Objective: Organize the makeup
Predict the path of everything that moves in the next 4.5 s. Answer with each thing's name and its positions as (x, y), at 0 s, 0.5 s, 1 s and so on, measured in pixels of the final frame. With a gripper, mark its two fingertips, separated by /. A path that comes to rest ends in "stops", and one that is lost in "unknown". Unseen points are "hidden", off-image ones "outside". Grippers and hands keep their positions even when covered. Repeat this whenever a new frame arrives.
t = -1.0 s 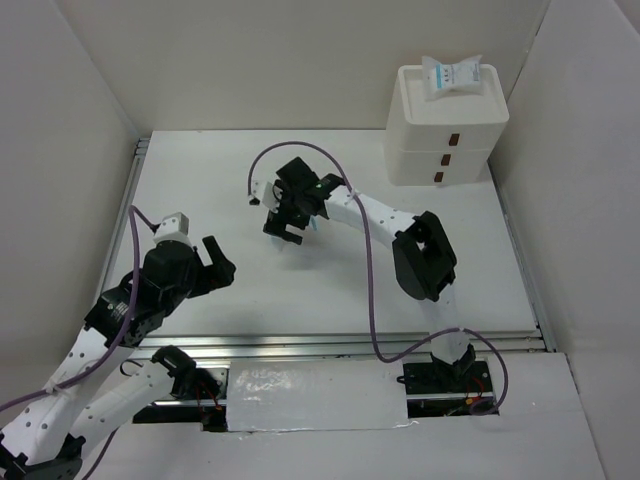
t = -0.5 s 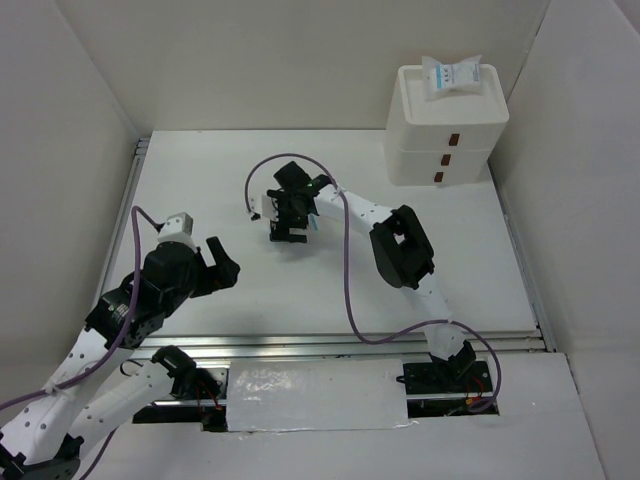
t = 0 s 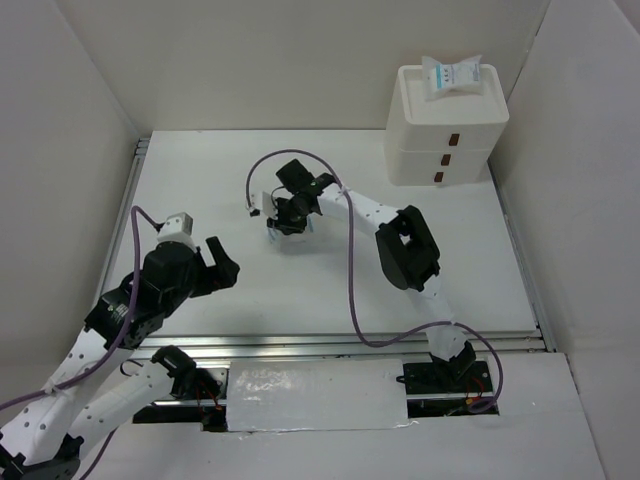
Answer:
white and blue cotton pad packet: (291, 228) (367, 168) (442, 108) (457, 94) (454, 95) stops
robot's left gripper: (204, 273)/(238, 265) (185, 250)/(223, 241) (180, 253)/(219, 244) (184, 253)/(222, 246) (186, 254)/(224, 246) (185, 253)/(223, 245) (175, 254)/(213, 243) (135, 251)/(174, 229) (139, 266)/(177, 246) (143, 263)/(180, 243)
robot's right gripper: (286, 233)/(286, 226) (335, 110)/(343, 106) (469, 66)/(469, 75) (469, 83)/(466, 92) (472, 71)/(460, 105) (489, 41)/(481, 79) (453, 87)/(469, 119) (441, 212)/(475, 220) (449, 241)/(483, 245) (444, 243)/(478, 247)

